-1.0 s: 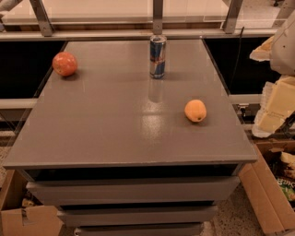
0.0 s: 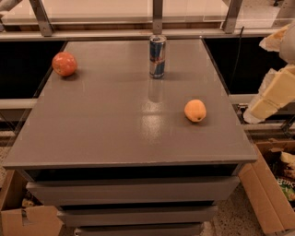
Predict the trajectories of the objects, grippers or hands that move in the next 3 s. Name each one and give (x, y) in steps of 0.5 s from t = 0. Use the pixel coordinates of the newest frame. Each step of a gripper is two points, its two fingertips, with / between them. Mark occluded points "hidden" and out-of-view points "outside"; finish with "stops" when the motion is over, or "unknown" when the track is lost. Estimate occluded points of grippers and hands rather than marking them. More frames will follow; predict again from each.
robot gripper: (249, 118)/(262, 44) (241, 105)/(279, 38) (231, 94)/(284, 37) (214, 90)/(264, 42) (198, 95)/(243, 50) (195, 100)/(238, 60) (195, 97)/(234, 64)

